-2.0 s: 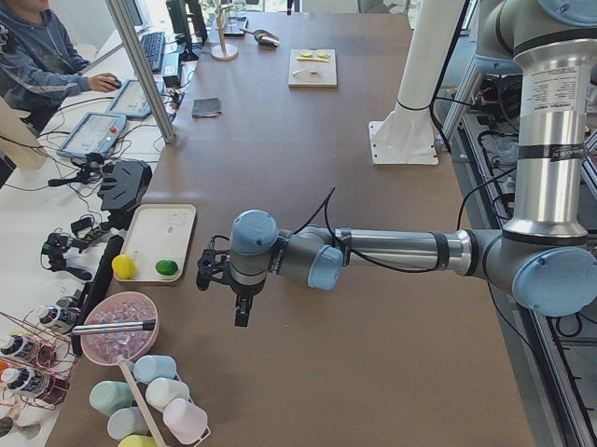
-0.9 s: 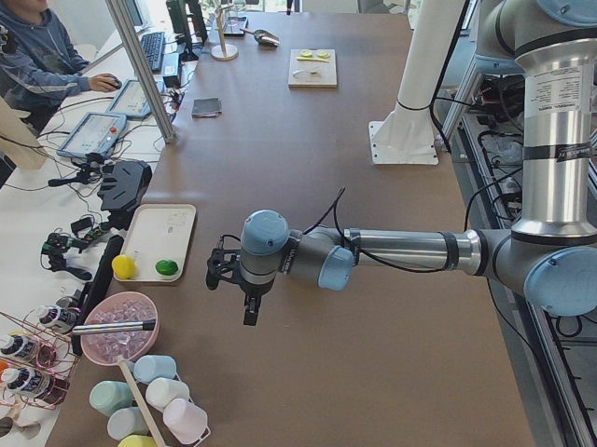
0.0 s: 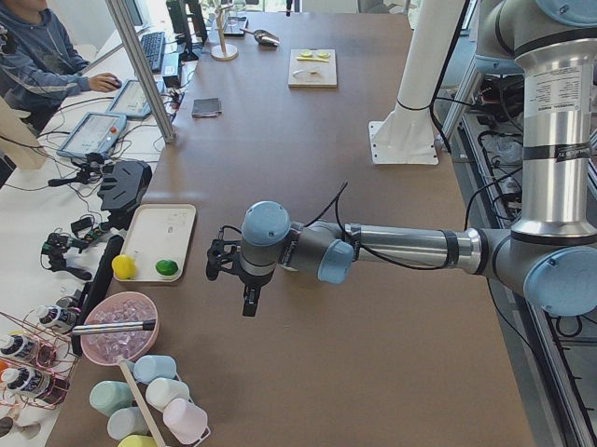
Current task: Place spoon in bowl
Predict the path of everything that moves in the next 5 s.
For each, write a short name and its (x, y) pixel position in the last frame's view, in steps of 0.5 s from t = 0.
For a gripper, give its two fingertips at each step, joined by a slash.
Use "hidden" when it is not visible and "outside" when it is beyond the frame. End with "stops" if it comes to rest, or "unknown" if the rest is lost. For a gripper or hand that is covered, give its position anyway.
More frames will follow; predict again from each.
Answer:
light green bowl: (293, 257) (293, 257) (293, 257) (293, 257) (293, 257) (293, 257) (293, 257) (291, 250) (288, 210) (284, 165) (285, 141)
robot's left gripper: (248, 309)/(253, 276) (255, 284)/(260, 253) (268, 278)/(272, 252) (279, 278)/(284, 256) (282, 279)/(288, 258) (286, 277)/(292, 258) (289, 273)/(292, 265) (289, 265)/(289, 264) (281, 225)/(281, 224) (283, 175)/(283, 174) (290, 150)/(290, 149)
robot's right gripper: (289, 18)/(290, 12) (289, 21)/(289, 14) (289, 26)/(289, 19) (290, 30)/(289, 23) (290, 32)/(289, 25) (290, 33)/(289, 26) (289, 33)/(289, 26) (287, 33)/(287, 25) (281, 40)/(282, 33) (285, 53)/(285, 47) (292, 64)/(290, 57)

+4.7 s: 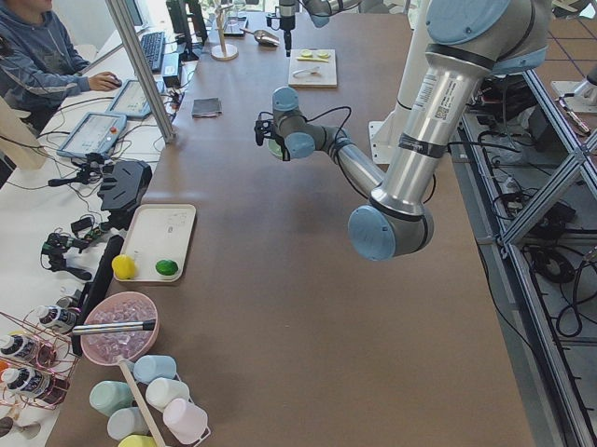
light green bowl: (283, 146) (288, 136) (291, 130) stops
white spoon: (306, 72) (306, 72) (306, 72) (306, 72) (306, 72) (306, 72) (305, 74) (303, 81) (301, 89) (299, 99) (296, 113)
robot's left gripper: (286, 160)/(286, 159) (292, 145)/(292, 144) (294, 142)/(294, 141) (294, 140)/(294, 139) (295, 142)/(295, 137) (296, 145)/(295, 131) (294, 141)/(293, 126) (291, 145)/(291, 130) (272, 174)/(276, 156) (255, 206)/(263, 187) (250, 214)/(259, 196)
robot's right gripper: (288, 58)/(287, 52) (294, 67)/(291, 60) (298, 73)/(295, 65) (300, 75)/(298, 67) (301, 76)/(299, 70) (302, 76)/(300, 72) (302, 75)/(301, 74) (300, 76)/(299, 74) (291, 85)/(291, 84) (290, 105)/(290, 103) (288, 118)/(288, 117)

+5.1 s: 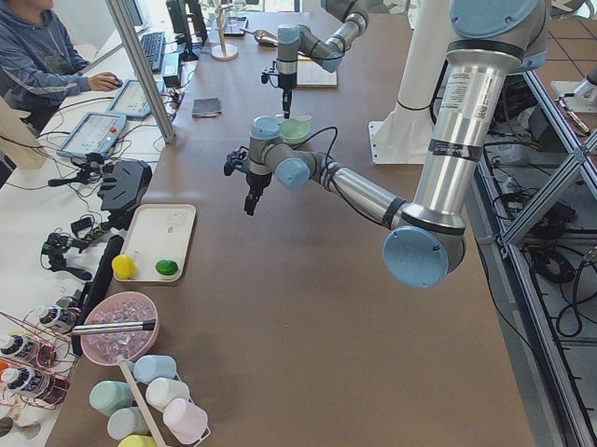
white spoon: (296, 117) (293, 122) (290, 126) (288, 130) stops
robot's left gripper: (250, 214)/(259, 196) (250, 212)/(259, 194) (250, 211)/(258, 192) (250, 209)/(259, 190) (244, 221)/(255, 202) (235, 276)/(249, 252) (248, 334)/(262, 303) (256, 342)/(268, 309) (255, 337)/(268, 304) stops
robot's right gripper: (286, 119)/(286, 117) (283, 122)/(283, 121) (283, 125)/(284, 124) (283, 126)/(284, 117) (278, 100)/(279, 91) (278, 54)/(278, 46) (287, 22)/(284, 14) (292, 17)/(290, 9) stops

